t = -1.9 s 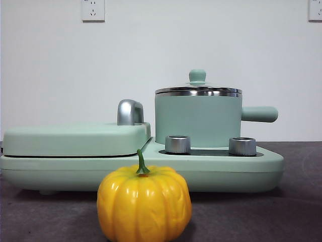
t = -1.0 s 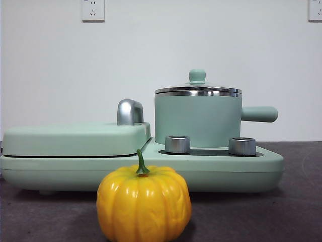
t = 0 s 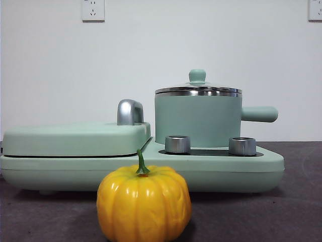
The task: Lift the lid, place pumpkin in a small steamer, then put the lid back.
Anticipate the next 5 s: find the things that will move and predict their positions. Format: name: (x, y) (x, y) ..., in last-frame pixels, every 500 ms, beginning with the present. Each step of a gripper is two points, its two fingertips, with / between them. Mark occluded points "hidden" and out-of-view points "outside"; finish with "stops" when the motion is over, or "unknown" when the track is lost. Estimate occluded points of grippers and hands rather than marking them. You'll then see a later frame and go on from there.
left gripper: outside outside (73, 1)/(67, 10) outside outside (199, 27)/(184, 36) (209, 59)/(195, 66) (211, 69)/(195, 75) (210, 76)/(196, 80) (207, 74)/(199, 76) (205, 67)/(198, 70)
right gripper: outside outside (291, 11)/(302, 20) (285, 6)/(299, 16) stops

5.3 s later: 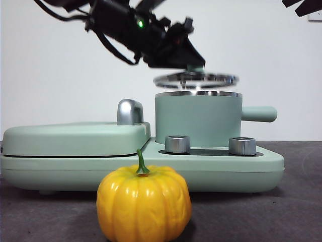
glass lid with green knob: (196, 77) (170, 60) (125, 36) (68, 41) (25, 35) (15, 38) (15, 37) (17, 34) stops
small orange pumpkin: (144, 203) (144, 203) (144, 203) (144, 203) (144, 203) (144, 203) (144, 203) (143, 200) (145, 168) (169, 92) (198, 59)
left gripper: (204, 64)/(197, 67) (180, 43)/(173, 46) (139, 17)/(133, 22) (88, 23)/(80, 27) (44, 19)/(35, 24) (34, 22)/(25, 27) (34, 21)/(25, 26) (37, 18)/(27, 22) stops
right gripper: (284, 5)/(297, 14) (285, 5)/(297, 14) (275, 22)/(283, 33) (236, 41)/(240, 58) (197, 98)/(210, 97) (159, 154)/(183, 142) (140, 187)/(172, 170) (134, 207)/(168, 187) (135, 166)/(169, 155) (154, 76)/(195, 80) (182, 49)/(217, 52)

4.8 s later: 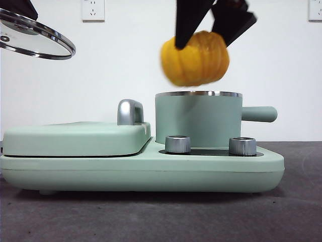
glass lid with green knob: (17, 33) (18, 33) (18, 32) (19, 29) (20, 28) (20, 28) (22, 28) (50, 29) (114, 40) (164, 61) (188, 75)
small orange pumpkin: (195, 58) (204, 59) (195, 79) (194, 106) (194, 124) hidden hidden hidden hidden hidden hidden
left gripper: (37, 17)/(28, 22) (37, 17)/(28, 22) (38, 16)/(28, 20) (39, 13)/(30, 18) (40, 12)/(31, 17) (40, 12)/(31, 17) (41, 12)/(32, 16) (68, 12)/(59, 16) (128, 21)/(120, 25) (173, 43)/(165, 47) (197, 61)/(189, 64)
right gripper: (179, 47)/(216, 50) (188, 52)/(220, 55) (179, 74)/(209, 74) (179, 100)/(207, 101) (180, 119)/(207, 119) (180, 103)/(213, 105) (192, 46)/(224, 51) (251, 32)/(288, 40) (282, 43)/(320, 47) (289, 47)/(321, 52) (297, 53)/(321, 58)

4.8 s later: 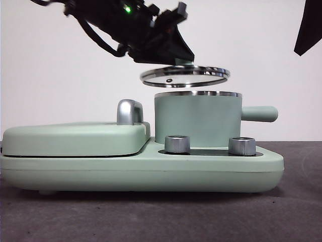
glass lid with green knob: (185, 74) (192, 78) (197, 82) (198, 85) stops
left gripper: (194, 58)/(186, 62) (201, 64)/(193, 68) (206, 70)/(198, 74) (207, 74)/(196, 77) (185, 55)/(169, 62) (113, 44)/(94, 55) (49, 29)/(32, 40) (13, 11)/(1, 20) (5, 20)/(0, 24) (2, 15)/(0, 19) outside
right gripper: (297, 53)/(321, 58) (297, 53)/(321, 58) (297, 53)/(321, 58) (297, 53)/(321, 58) (297, 53)/(321, 58) (286, 43)/(320, 48) (281, 37)/(319, 42) (288, 39)/(316, 42) (299, 38)/(305, 39) stops

